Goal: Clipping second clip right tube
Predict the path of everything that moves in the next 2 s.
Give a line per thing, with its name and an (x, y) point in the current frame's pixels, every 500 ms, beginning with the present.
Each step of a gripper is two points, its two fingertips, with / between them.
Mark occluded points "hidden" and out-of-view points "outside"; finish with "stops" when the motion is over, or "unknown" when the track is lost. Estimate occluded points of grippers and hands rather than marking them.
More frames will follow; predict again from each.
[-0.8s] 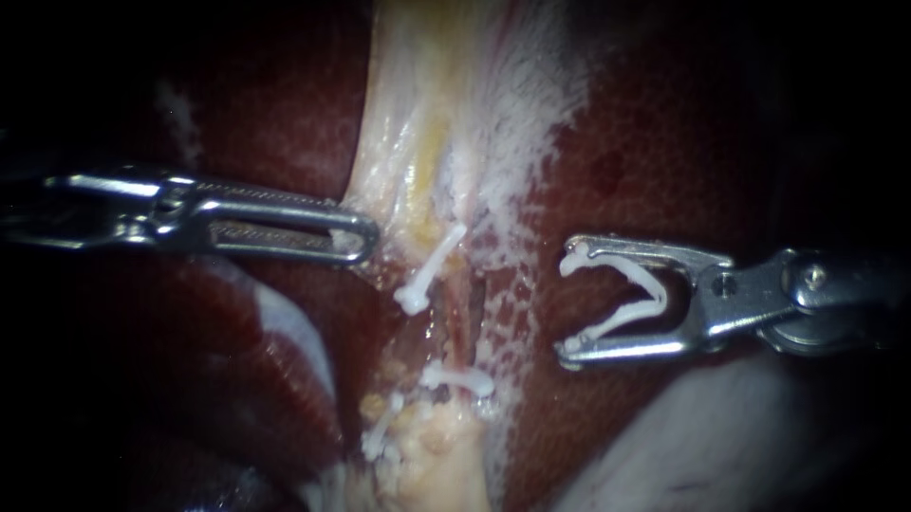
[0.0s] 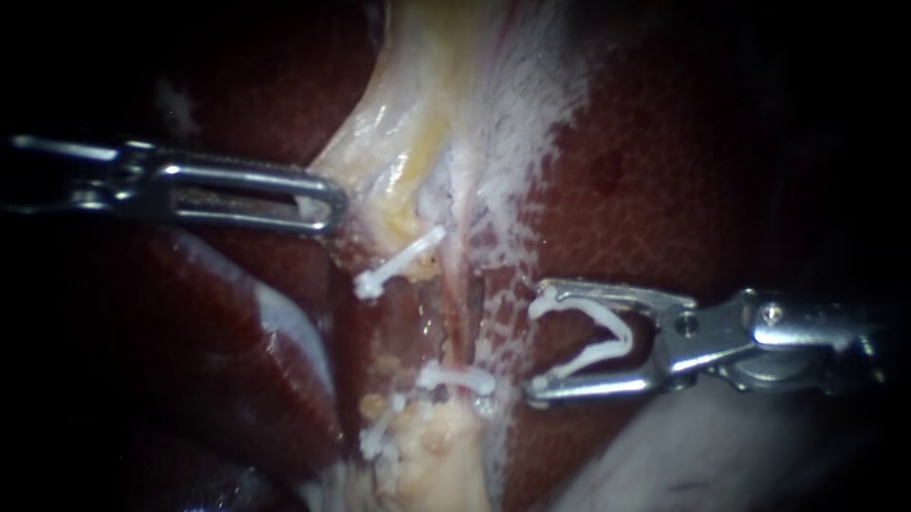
white surgical clip: (584, 337) (512, 349) (458, 357) (454, 374) (443, 375)
pale gallbladder tissue: (408, 139) (396, 141) stops
left gripper: (344, 196)/(339, 219) (324, 187)/(318, 212) (312, 182)/(306, 208) stops
right gripper: (537, 287)/(527, 395) (476, 303)/(456, 400) (427, 317)/(403, 407) (420, 340)/(396, 417) (400, 360)/(390, 385)

